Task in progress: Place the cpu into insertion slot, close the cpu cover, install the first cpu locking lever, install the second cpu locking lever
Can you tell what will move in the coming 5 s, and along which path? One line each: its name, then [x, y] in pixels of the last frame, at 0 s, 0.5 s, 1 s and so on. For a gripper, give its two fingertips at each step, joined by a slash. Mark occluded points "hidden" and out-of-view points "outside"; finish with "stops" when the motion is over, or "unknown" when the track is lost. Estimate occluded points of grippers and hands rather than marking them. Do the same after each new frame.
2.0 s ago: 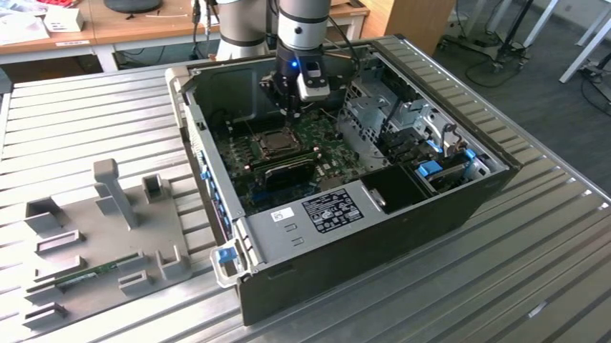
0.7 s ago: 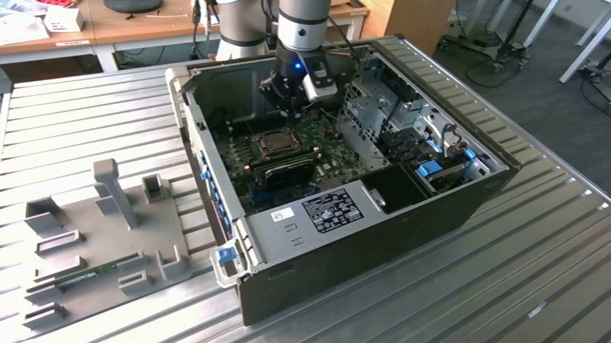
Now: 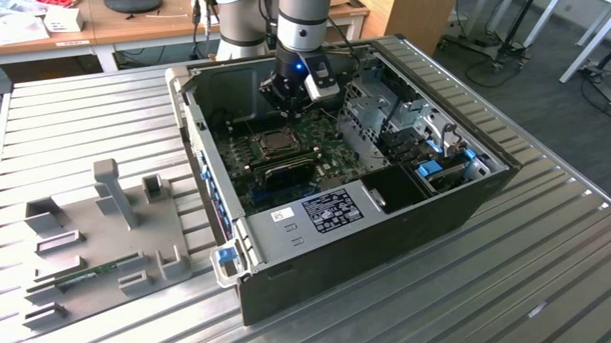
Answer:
metal cpu socket cover: [287, 125] [287, 125] [286, 125] [278, 140] stops

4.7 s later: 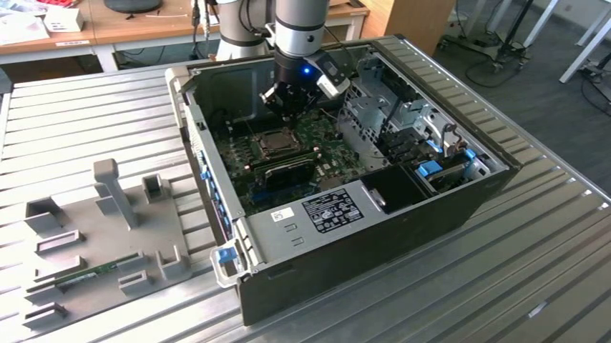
gripper: [291, 126]/[291, 126] [291, 126]/[291, 126] [288, 127]/[288, 127] [286, 128]/[285, 128] [284, 129]/[284, 129] [284, 129]/[283, 129] [280, 130]/[280, 130] [276, 132]/[276, 132] [273, 133]/[273, 133] stops

